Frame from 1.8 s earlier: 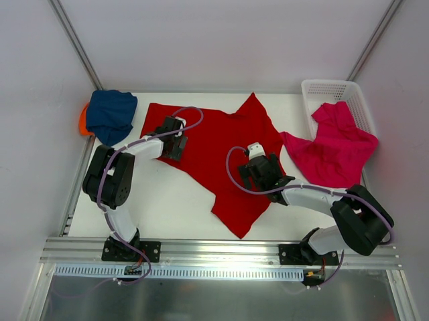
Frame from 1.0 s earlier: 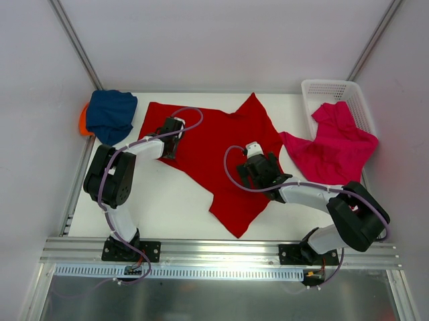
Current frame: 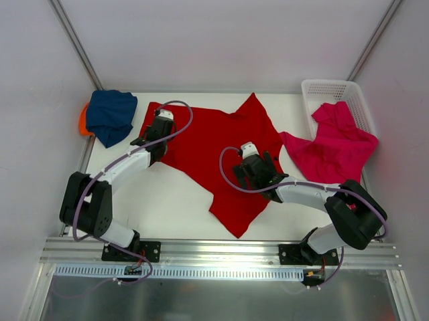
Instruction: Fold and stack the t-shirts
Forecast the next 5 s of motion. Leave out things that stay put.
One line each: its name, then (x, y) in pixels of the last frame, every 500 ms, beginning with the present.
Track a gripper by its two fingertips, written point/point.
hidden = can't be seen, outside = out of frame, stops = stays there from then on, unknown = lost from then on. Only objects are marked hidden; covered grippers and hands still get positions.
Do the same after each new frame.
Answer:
red t-shirt: (222, 152) (217, 155) (215, 156) (215, 156) (215, 156) (215, 156) (215, 156) (211, 156) (213, 156) (213, 160) (212, 160)
robot's left gripper: (151, 145)/(152, 145) (130, 166)/(131, 166) (113, 174)/(137, 175) (133, 165)/(158, 164) (143, 171)/(167, 172) (147, 174)/(171, 175) (147, 173)/(171, 174) (141, 173)/(165, 171) (140, 178)/(164, 175) (151, 183)/(175, 180) (154, 207)/(177, 200)
robot's right gripper: (245, 177)/(265, 168) (243, 178)/(263, 168) (242, 176)/(263, 167) (250, 182)/(273, 180) (231, 216)/(253, 217) (238, 221)/(262, 224) (236, 224)/(258, 229) (218, 223)/(222, 224) (238, 226)/(238, 226) (270, 213)/(270, 213) (277, 207)/(277, 207)

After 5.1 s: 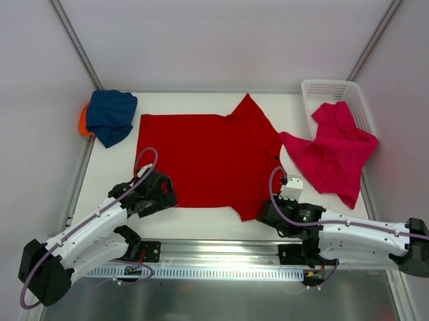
red t-shirt: (212, 160) (212, 160) (212, 160) (212, 160) (212, 160) (213, 160) (213, 158) (213, 155) (213, 152) (214, 148) (214, 145)
robot's left gripper: (153, 211)/(176, 203) (135, 221)/(152, 204) (133, 208)/(147, 190) (134, 201)/(146, 184) (141, 196)/(142, 193) (143, 195)/(143, 194) (143, 188)/(144, 187) (144, 179)/(144, 179) (147, 162)/(147, 162) (150, 159)/(150, 159) (150, 154)/(150, 154)
robot's right gripper: (276, 206)/(276, 206) (275, 202)/(275, 202) (271, 203)/(271, 203) (271, 203)/(271, 203) (270, 204)/(270, 204) (269, 204)/(269, 204) (280, 195)/(280, 195) (274, 184)/(274, 184) (260, 166)/(260, 166) (262, 152)/(262, 152) (261, 142)/(261, 142)

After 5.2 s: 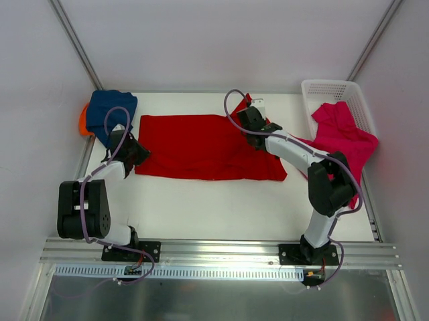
robot's left gripper: (150, 152)/(150, 152) (149, 152)/(150, 151) (138, 158)/(153, 143) (131, 154)/(146, 139) (144, 145)/(158, 132) (142, 149)/(161, 142) (132, 156)/(153, 151) stops
robot's right gripper: (259, 137)/(259, 137) (258, 136)/(258, 136) (258, 132)/(263, 132) (252, 124)/(273, 122) (244, 140)/(268, 140) (229, 159)/(250, 159) (230, 160)/(247, 160) (238, 156)/(247, 156) (239, 150)/(239, 150) (225, 125)/(246, 124) (242, 107)/(262, 109)

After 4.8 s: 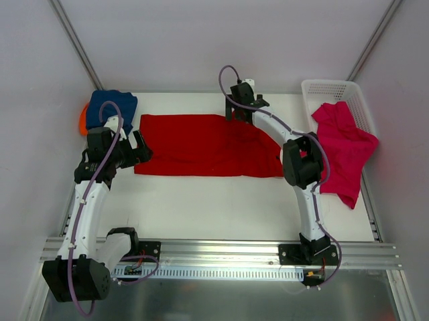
robot's right gripper: (233, 116)/(254, 116) (241, 107)/(258, 111) (225, 105)/(240, 110) (233, 110)/(250, 115) (253, 113)/(271, 118) (229, 80)/(250, 83) (215, 108)/(233, 110) (223, 115)/(241, 117) (235, 114)/(253, 117) (237, 109)/(255, 113) (235, 106)/(252, 110)

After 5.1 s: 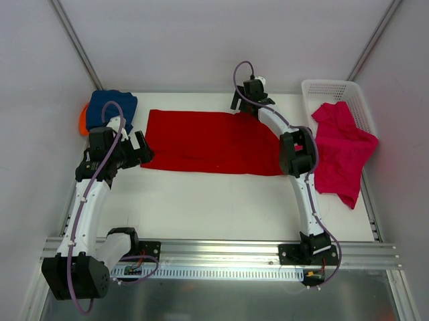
robot's left gripper: (131, 158)/(154, 153) (132, 158)/(154, 153) (132, 159)/(154, 154) (132, 159)/(154, 154) (137, 152)/(158, 145) (147, 112)/(165, 109) (145, 111)/(162, 107) (142, 113)/(159, 109) (152, 111)/(164, 107) (161, 111)/(161, 111) (160, 114)/(160, 114)
robot's right gripper: (235, 106)/(253, 110) (237, 105)/(253, 111) (239, 106)/(249, 111) (244, 109)/(244, 109) (246, 116)/(246, 116) (250, 112)/(250, 112) (249, 115)/(249, 115) (251, 117)/(251, 117) (254, 119)/(254, 119) stops

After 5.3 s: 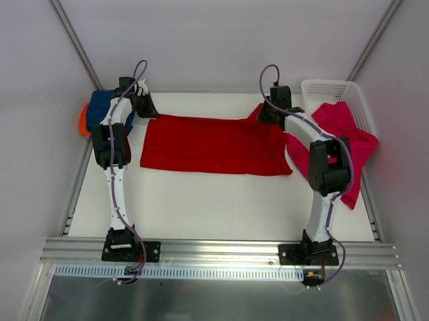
red t-shirt: (221, 143) (220, 145) (219, 148) (220, 151) (221, 152) (221, 152) (221, 152) (221, 152) (221, 152) (220, 148) (219, 144)
robot's left gripper: (159, 116)/(159, 116) (153, 111)/(154, 111) (154, 126)/(154, 126) (147, 123)/(156, 122) (140, 128)/(158, 124) (134, 111)/(153, 107) (161, 125)/(176, 121) (159, 131)/(176, 129) (219, 137)/(229, 140) (250, 159)/(259, 162) (238, 140)/(253, 149)
robot's right gripper: (258, 118)/(258, 118) (262, 122)/(262, 122) (264, 135)/(264, 135) (266, 141)/(266, 141) (263, 148)/(272, 152) (266, 155)/(287, 163) (267, 170)/(288, 178) (267, 180)/(287, 188) (268, 187)/(286, 194) (274, 191)/(292, 199) (281, 192)/(300, 201)

